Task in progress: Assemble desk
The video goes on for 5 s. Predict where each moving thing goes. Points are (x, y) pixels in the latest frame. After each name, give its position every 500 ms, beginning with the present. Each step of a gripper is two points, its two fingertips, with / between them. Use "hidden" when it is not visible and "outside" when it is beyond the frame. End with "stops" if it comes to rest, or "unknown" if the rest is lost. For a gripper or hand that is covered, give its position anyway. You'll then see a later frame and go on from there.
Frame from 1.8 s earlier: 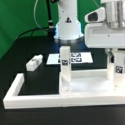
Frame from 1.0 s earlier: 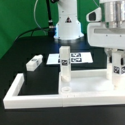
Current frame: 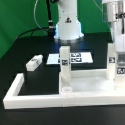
gripper: (121, 62)/(122, 64) (119, 61)/outside (112, 61)/outside (117, 62)/outside (121, 60)/outside (122, 61)/(123, 64) (115, 62)/outside (109, 63)/outside (114, 64)/outside (116, 62)/(121, 65) (119, 62)/(118, 65)

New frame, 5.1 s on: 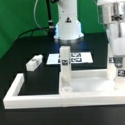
white table leg: (121, 72) (121, 72) (121, 72) (119, 72) (118, 72) (120, 73) stops
gripper: (117, 61)/(120, 66) (113, 62)/outside (110, 63)/outside (117, 63)/outside (118, 62)/(123, 65) (124, 63)/(123, 66) (124, 63)/(123, 67) (118, 61)/outside (112, 63)/outside (116, 64)/outside (118, 63)/(122, 66)

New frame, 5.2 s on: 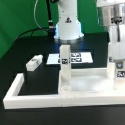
white table leg: (121, 73) (115, 72) (113, 72) stops
white tabletop with legs: (93, 83) (88, 80) (87, 81) stops
gripper: (119, 63)/(120, 67) (115, 63)/(113, 67) (109, 48)/(107, 54) (107, 46)/(104, 52) (89, 42)/(90, 45) (74, 41)/(83, 42) (47, 45)/(62, 44) (35, 49)/(51, 48) (25, 55)/(41, 54) (23, 54)/(38, 53) (19, 58)/(33, 58)

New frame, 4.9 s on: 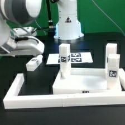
white table leg: (34, 63) (34, 63) (34, 63) (34, 63) (34, 59) (34, 51) (33, 51) (36, 50) (47, 55) (54, 62) (59, 66)
gripper: (19, 57)/(34, 56) (18, 60)/(32, 60) (23, 63)/(36, 65) (26, 64)/(32, 64) (27, 61)/(33, 61) (25, 50)/(31, 51) (24, 42)/(31, 42) (21, 43)/(29, 44) (42, 42)/(50, 42) (53, 48)/(62, 48) (56, 53)/(65, 54)

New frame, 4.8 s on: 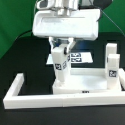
white table leg: (60, 66) (59, 66) (58, 66) (60, 65) (60, 64) (60, 66) (61, 68) (61, 69) stops
gripper: (56, 52)/(65, 53) (57, 53)/(65, 54) (55, 52)/(64, 53) (60, 51)/(68, 52) (57, 50)/(65, 51) (56, 54)/(65, 55) (58, 56)/(67, 58) (54, 55)/(71, 58) (53, 55)/(72, 58) (43, 49)/(62, 50) (47, 50)/(66, 52)

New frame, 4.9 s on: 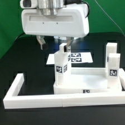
white table leg: (114, 71) (114, 71) (113, 71) (114, 72) (117, 72) (118, 72) (118, 72) (119, 72) (120, 72) stops
white table leg: (61, 69) (61, 69) (61, 69) (60, 69) (63, 72) (64, 73) (64, 73) (65, 74) stops
white tabletop with legs: (88, 81) (88, 81) (88, 81) (88, 81) (90, 83) (91, 84) (91, 84) (91, 84) (92, 84) stops
gripper: (46, 49)/(65, 51) (48, 55)/(67, 58) (53, 56)/(61, 58) (54, 56)/(58, 59) (60, 60)/(57, 63) (63, 58)/(58, 65) (62, 60)/(68, 67) (61, 63)/(78, 68) (65, 64)/(72, 67) (68, 64)/(71, 68) (73, 66)/(69, 70)

